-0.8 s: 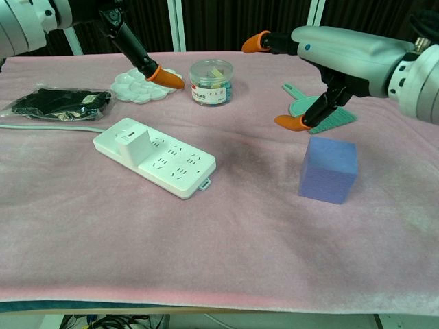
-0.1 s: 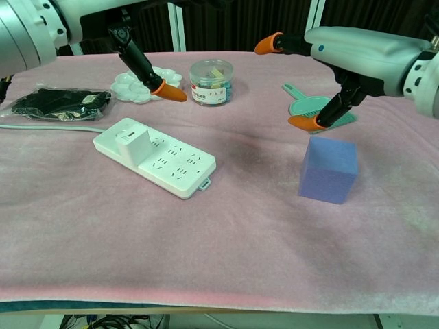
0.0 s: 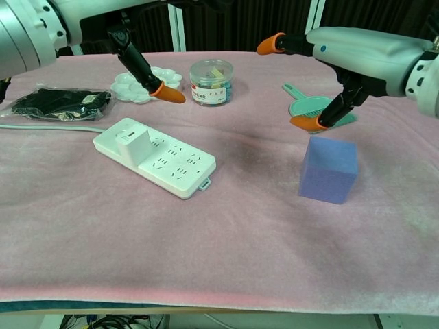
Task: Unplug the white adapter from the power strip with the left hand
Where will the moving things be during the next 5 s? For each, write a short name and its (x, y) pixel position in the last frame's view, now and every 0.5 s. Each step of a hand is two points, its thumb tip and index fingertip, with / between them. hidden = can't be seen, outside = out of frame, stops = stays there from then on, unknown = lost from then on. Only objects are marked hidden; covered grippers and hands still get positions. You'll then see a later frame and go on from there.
left robot hand: (185, 101)/(226, 8) (165, 90)/(203, 1) (51, 108)/(106, 24) (10, 147)/(72, 73) (45, 166)/(103, 93) (76, 173)/(128, 104) (102, 175)/(151, 112) (121, 175)/(162, 121) (128, 173)/(157, 133) (132, 170)/(154, 141) (135, 168)/(157, 143)
right robot hand: (292, 121)/(258, 52) (303, 117)/(270, 51) (331, 134)/(291, 86) (275, 184)/(234, 139) (229, 196)/(190, 156) (198, 193)/(164, 157) (189, 199)/(156, 164) (185, 203)/(152, 169) (185, 202)/(153, 169) (186, 202)/(154, 169) (189, 201)/(157, 169)

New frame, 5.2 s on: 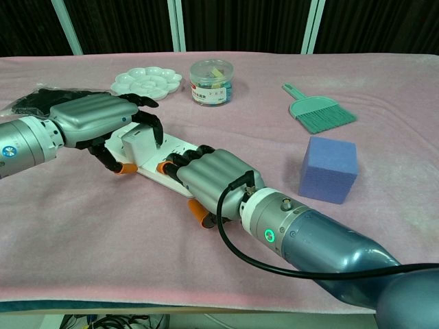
white adapter: (141, 145) (141, 145) (142, 145) (144, 143) (145, 141) (150, 137) (160, 126) (160, 103) (110, 92) (31, 132) (40, 173)
white power strip: (162, 157) (163, 157) (165, 157) (166, 156) (164, 156) (168, 154) (172, 152) stops
left robot hand: (136, 168)/(159, 145) (137, 169)/(159, 146) (139, 170)/(160, 146) (141, 167)/(162, 145) (139, 161)/(161, 140) (143, 153)/(165, 132) (152, 141)/(173, 115) (154, 119)/(171, 87) (102, 110)/(125, 78) (19, 148)/(49, 120) (0, 169)/(40, 139)
right robot hand: (191, 201)/(158, 169) (193, 202)/(160, 169) (195, 201)/(163, 167) (198, 200)/(166, 167) (198, 200)/(166, 167) (202, 198)/(169, 164) (205, 198)/(172, 164) (206, 198)/(173, 164) (205, 163)/(176, 129) (307, 86)/(279, 49) outside

